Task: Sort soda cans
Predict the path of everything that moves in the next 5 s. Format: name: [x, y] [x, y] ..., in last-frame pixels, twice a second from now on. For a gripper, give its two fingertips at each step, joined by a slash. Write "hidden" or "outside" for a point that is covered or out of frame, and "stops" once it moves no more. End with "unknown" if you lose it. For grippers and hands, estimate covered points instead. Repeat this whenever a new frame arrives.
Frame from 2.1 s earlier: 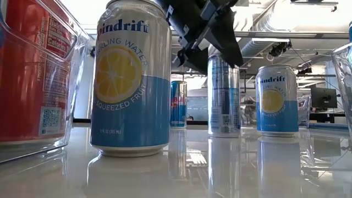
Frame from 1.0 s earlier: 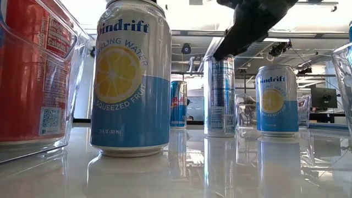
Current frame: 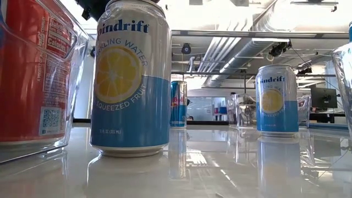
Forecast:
slim blue and silver Red Bull can: [178, 105] [178, 105] [178, 105] [178, 105] [178, 105] [178, 105] [178, 105] [181, 103] [203, 98] [230, 91] [233, 90]
robot's left gripper: [153, 69]/[172, 57] [153, 69]/[172, 57] [156, 69]/[175, 58] [159, 67]/[178, 55] [161, 66]/[180, 54] [177, 69]/[187, 63] [181, 85]/[186, 84] [183, 95]/[187, 95] [210, 67]/[215, 61] [234, 71]/[243, 63] [239, 66]/[249, 48]
robot's right gripper: outside outside outside outside outside outside outside outside outside outside [275, 8]/[245, 24]

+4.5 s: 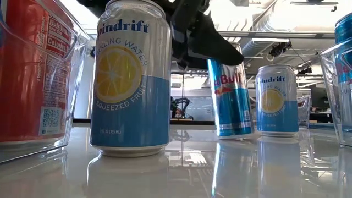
slim blue and silver Red Bull can: [230, 91] [233, 90] [237, 88] [240, 87] hidden hidden hidden hidden hidden hidden hidden
robot's left gripper: [234, 71]/[243, 63] [239, 66]/[249, 48] [193, 33]/[202, 20] [187, 32]/[197, 19] [185, 35]/[195, 22] [183, 36]/[193, 24] [185, 34]/[196, 22] stops
robot's right gripper: outside [275, 8]/[245, 24] [239, 47]/[221, 60] [230, 62]/[217, 70] outside outside outside outside outside outside outside

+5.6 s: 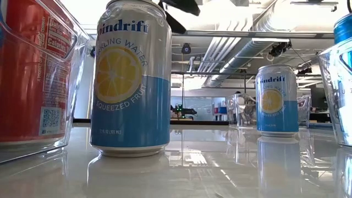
Spindrift lemon can: [277, 101] [277, 101] [277, 101] [277, 101] [279, 101] [281, 101] [272, 97] [247, 80] [245, 71] [243, 85] [241, 98]
robot's right gripper: outside outside [263, 54]/[252, 61] [264, 81]/[256, 84] [272, 91]/[263, 92] [276, 92]/[268, 94] [259, 91]/[253, 91] [233, 66]/[233, 66] [237, 67]/[243, 68] [231, 91]/[238, 93] [230, 95]/[236, 97]

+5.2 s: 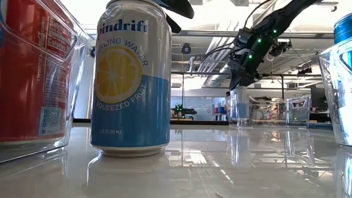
Spindrift lemon can: hidden hidden hidden hidden hidden hidden hidden [162, 103] [171, 99] [224, 100] [241, 102]
robot's left gripper: [181, 30]/[194, 16] [181, 30]/[194, 16] [181, 30]/[194, 16] [181, 30]/[194, 16] [165, 26]/[179, 19] [151, 58]/[158, 60] [157, 83]/[164, 84] [165, 97]/[174, 98] [169, 87]/[178, 86] [225, 74]/[237, 72] [245, 90]/[259, 89]
robot's right gripper: [230, 96]/[236, 97] [228, 101]/[235, 103] [228, 100]/[234, 102] [227, 97]/[233, 98] [227, 73]/[232, 76] [229, 55]/[229, 63] [241, 44]/[238, 54] [241, 42]/[239, 54] [241, 41]/[239, 52] [250, 28]/[249, 40] [260, 45]/[260, 55]

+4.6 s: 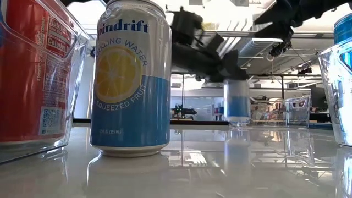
Spindrift lemon can: [237, 101] [242, 102] [246, 104] [251, 106] [251, 106] [252, 106] [252, 106] [252, 106] [251, 106] [251, 106] [246, 75]
robot's left gripper: [234, 80]/[246, 77] [245, 90]/[259, 89] [249, 93]/[265, 89] [234, 68]/[249, 63] [201, 51]/[216, 53] [197, 42]/[215, 45] [195, 43]/[212, 48] [194, 42]/[212, 46] [194, 42]/[212, 46] [194, 42]/[212, 46] [190, 34]/[208, 41]
robot's right gripper: [254, 32]/[253, 44] [260, 49]/[261, 58] [261, 52]/[261, 61] [254, 72]/[257, 77] [244, 86]/[247, 87] [242, 91]/[245, 94] [242, 90]/[245, 93] [241, 89]/[243, 92] [242, 93]/[244, 96] [243, 101]/[245, 103] [238, 63]/[243, 65]

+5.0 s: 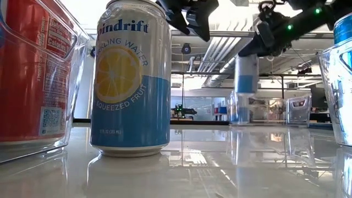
Spindrift lemon can: [246, 75] [244, 84] [243, 94] [243, 107] stops
robot's left gripper: [190, 34]/[208, 41] [171, 29]/[190, 37] [171, 28]/[191, 35] [171, 28]/[191, 35] [172, 28]/[192, 35] [152, 26]/[170, 30] [98, 43]/[111, 42] [52, 62]/[62, 65] [20, 80]/[32, 85] [49, 94]/[60, 94] [159, 81]/[171, 74]
robot's right gripper: [238, 63]/[243, 65] [241, 62]/[248, 63] [232, 85]/[238, 86] [231, 98]/[237, 99] [232, 93]/[239, 95] [233, 64]/[239, 69] [232, 44]/[232, 54] [234, 42]/[232, 52] [234, 42]/[232, 52] [233, 39]/[231, 50] [231, 41]/[231, 51]

